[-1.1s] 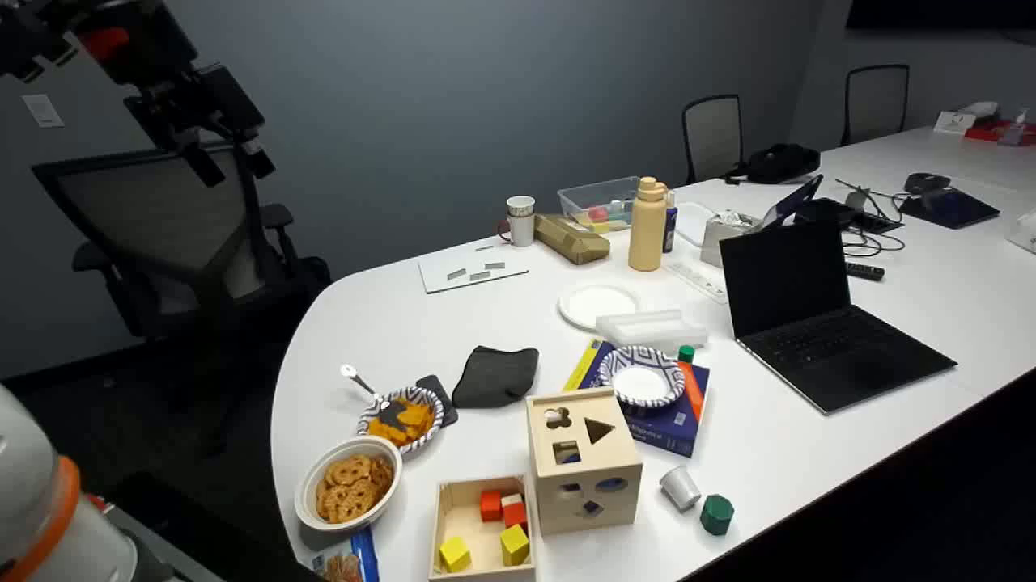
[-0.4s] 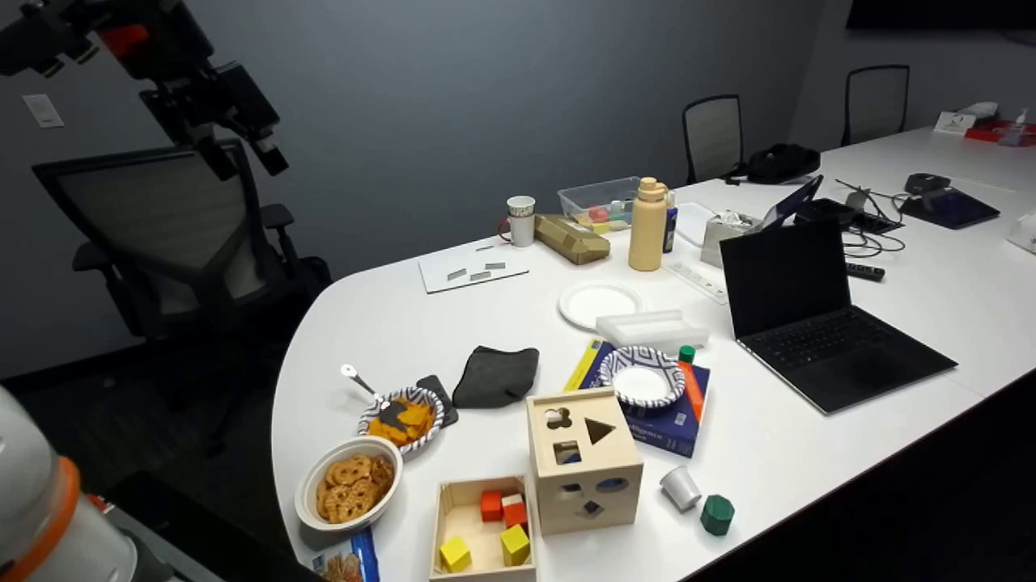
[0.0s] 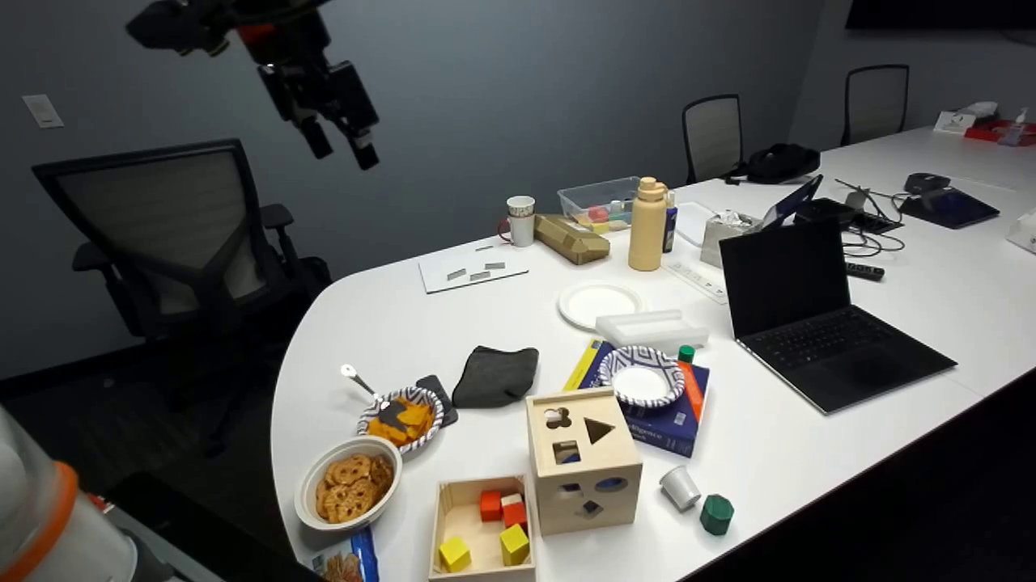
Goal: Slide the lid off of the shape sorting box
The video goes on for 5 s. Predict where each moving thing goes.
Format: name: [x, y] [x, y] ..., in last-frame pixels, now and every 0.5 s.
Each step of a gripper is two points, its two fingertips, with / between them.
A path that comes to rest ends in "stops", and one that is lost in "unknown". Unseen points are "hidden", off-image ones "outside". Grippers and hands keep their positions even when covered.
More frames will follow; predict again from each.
gripper: [373, 166]/[330, 158] [456, 238]/[428, 213] [519, 296]/[506, 265] [556, 347]/[551, 315] [559, 396]/[557, 362] [549, 428]/[552, 392] [547, 448]/[552, 410] [545, 456]/[550, 418] [547, 459]/[552, 421] [560, 453]/[563, 416] [565, 456]/[567, 420]

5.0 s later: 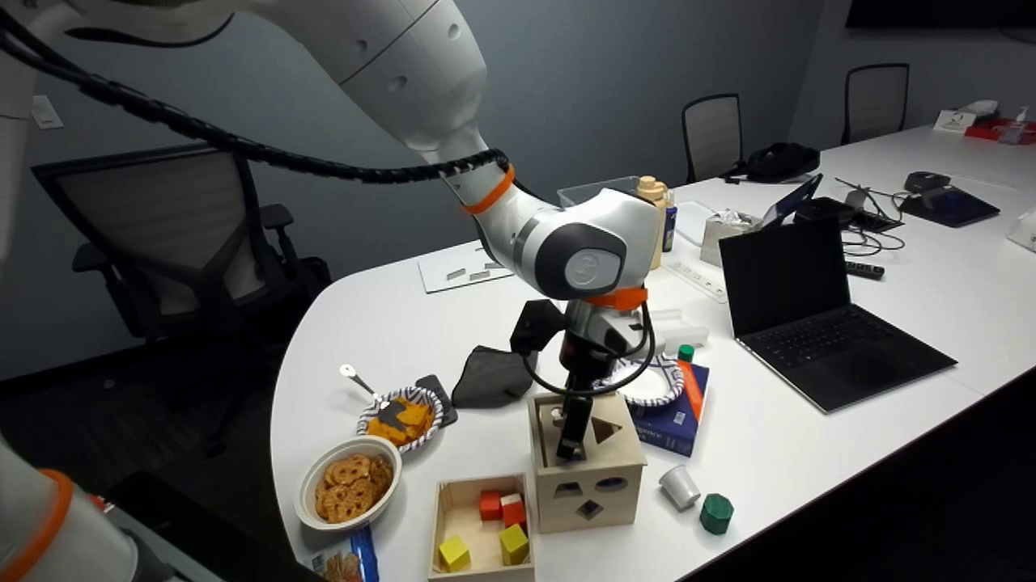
wooden lid with shape cutouts: [589, 430] [604, 430] [612, 431] [618, 431] [623, 433] [628, 433] [631, 433] [634, 433] stops
gripper: [565, 456]/[567, 420] [579, 453]/[580, 416] [591, 447]/[590, 412] [600, 448]/[598, 413] [608, 450]/[604, 416] [616, 450]/[609, 416] [620, 452]/[612, 419] [627, 449]/[617, 418] [632, 445]/[620, 414] [634, 442]/[623, 411] [641, 423]/[629, 392]

